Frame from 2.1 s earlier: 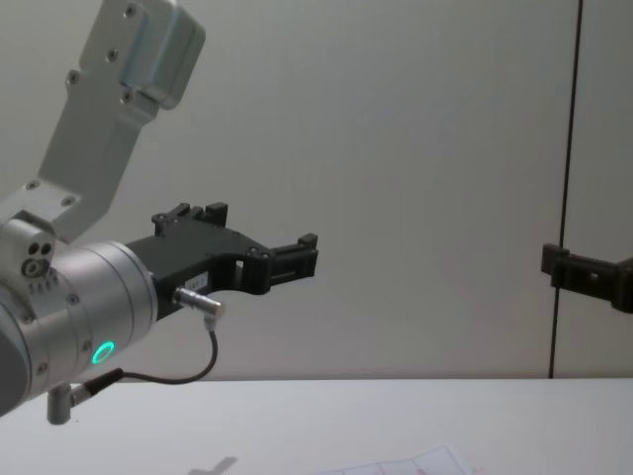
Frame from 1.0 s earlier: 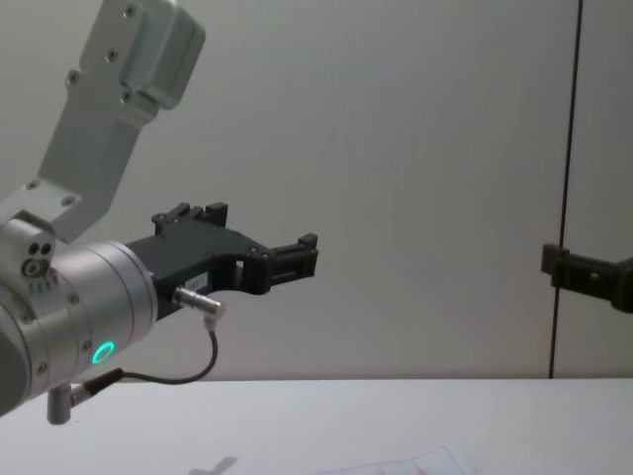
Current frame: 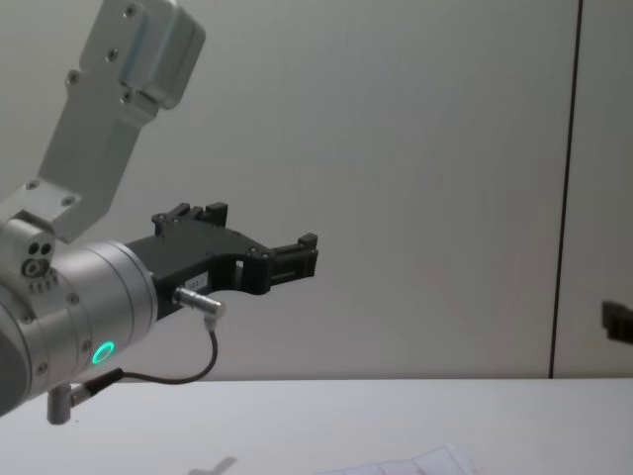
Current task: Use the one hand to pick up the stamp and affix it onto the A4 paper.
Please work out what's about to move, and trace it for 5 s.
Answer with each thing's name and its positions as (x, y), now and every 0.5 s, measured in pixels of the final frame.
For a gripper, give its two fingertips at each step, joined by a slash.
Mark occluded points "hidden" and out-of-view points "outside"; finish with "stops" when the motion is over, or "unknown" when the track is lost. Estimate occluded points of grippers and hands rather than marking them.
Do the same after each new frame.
wooden stamp: hidden hidden hidden hidden hidden hidden hidden hidden hidden (609, 340) (501, 379)
right gripper: (608, 316)/(631, 295) outside outside outside outside outside outside outside outside (609, 332)/(614, 328) (497, 369)/(520, 363)

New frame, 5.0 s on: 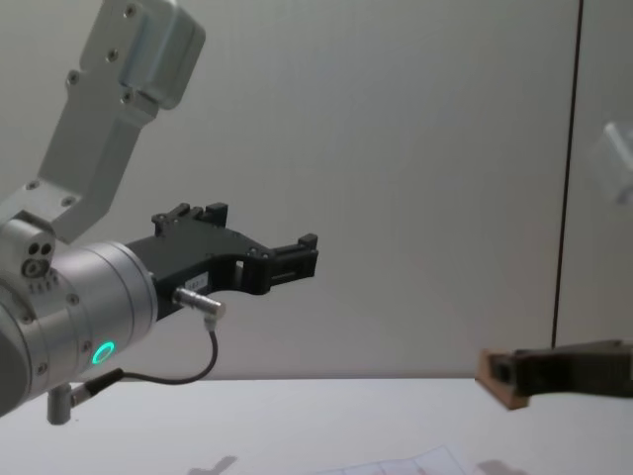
wooden stamp: (501, 379) (450, 416) (439, 443) (432, 455) (421, 458) (417, 458) (448, 438) (532, 382) (601, 397) (631, 421) hidden
right gripper: (497, 369)/(520, 363) (445, 410)/(467, 403) (433, 439)/(456, 431) (425, 451)/(448, 443) (413, 455)/(436, 447) (409, 455)/(432, 447) (440, 435)/(463, 427) (525, 377)/(550, 370) (577, 376)/(602, 370) outside outside

